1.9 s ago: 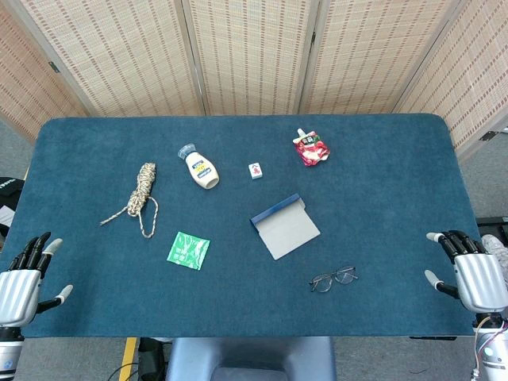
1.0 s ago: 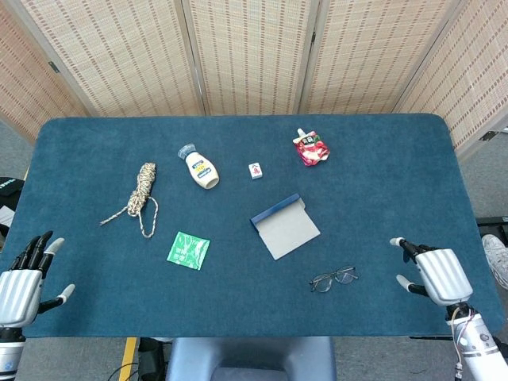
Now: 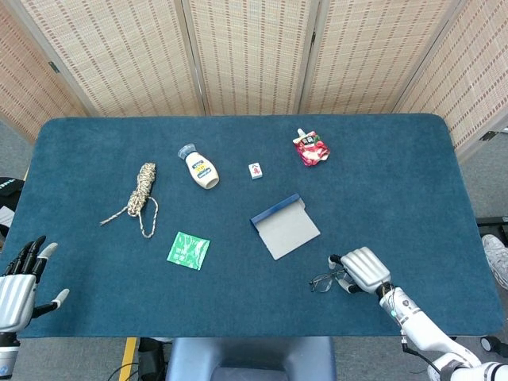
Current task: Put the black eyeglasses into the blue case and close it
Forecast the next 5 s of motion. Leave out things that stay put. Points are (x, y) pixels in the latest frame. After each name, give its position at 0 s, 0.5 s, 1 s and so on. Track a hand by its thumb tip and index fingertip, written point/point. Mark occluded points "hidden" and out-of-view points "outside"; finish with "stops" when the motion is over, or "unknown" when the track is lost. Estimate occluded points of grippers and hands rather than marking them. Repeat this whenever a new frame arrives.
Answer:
black eyeglasses: (333, 279) (333, 280) (331, 277) (325, 263) (302, 235) (282, 223) (278, 221) (279, 221) (277, 217) stops
right robot hand: (339, 280)/(331, 267) (335, 280)/(330, 272) (332, 277)/(329, 271) (326, 264)/(324, 258) (308, 239)/(300, 230) (288, 230)/(275, 216) (286, 229)/(261, 195) (287, 227)/(260, 188) (281, 223)/(256, 183) (297, 229)/(277, 197) (316, 238)/(300, 211)

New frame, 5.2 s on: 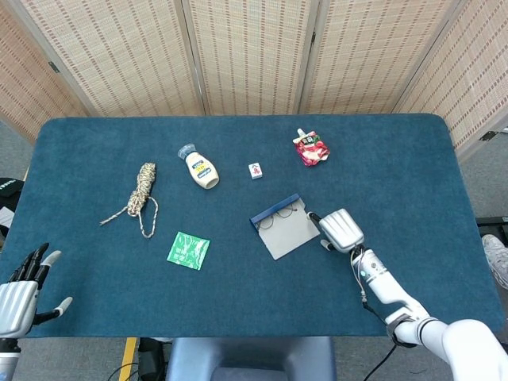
black eyeglasses: (276, 217) (276, 217) (276, 217) (271, 214) (270, 214) (272, 217) (285, 232) (291, 239) hidden hidden hidden
blue glasses case: (285, 226) (285, 226) (284, 226) (278, 222) (274, 217) (276, 220) (287, 231) (291, 237) stops
left robot hand: (71, 298)/(60, 252) (69, 300)/(58, 253) (68, 300)/(57, 254) (68, 300)/(57, 254) (66, 301)/(55, 255) (66, 301)/(54, 255) (68, 301)/(57, 255) (68, 304)/(57, 257) (66, 306)/(55, 259) stops
right robot hand: (322, 241)/(309, 216) (316, 239)/(305, 217) (314, 238)/(302, 217) (307, 232)/(298, 215) (292, 228)/(285, 215) (293, 233)/(286, 220) (304, 239)/(299, 227) (303, 237)/(296, 226) (294, 232)/(285, 219) (292, 228)/(278, 207) (293, 230)/(276, 207)

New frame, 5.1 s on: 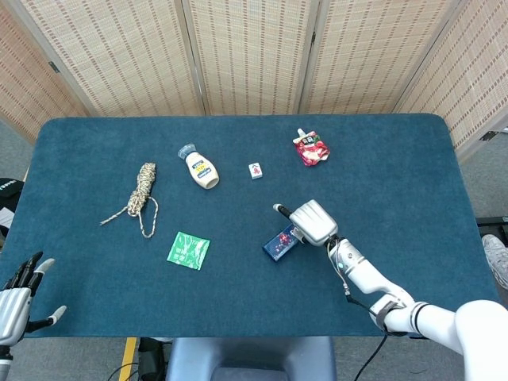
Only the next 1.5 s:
left robot hand: (65, 307)/(53, 260) (67, 307)/(56, 260) (67, 306)/(55, 260) (74, 300)/(62, 253)
right robot hand: (293, 231)/(275, 207) (298, 244)/(279, 222) (294, 239)/(275, 218) (314, 232)/(295, 198)

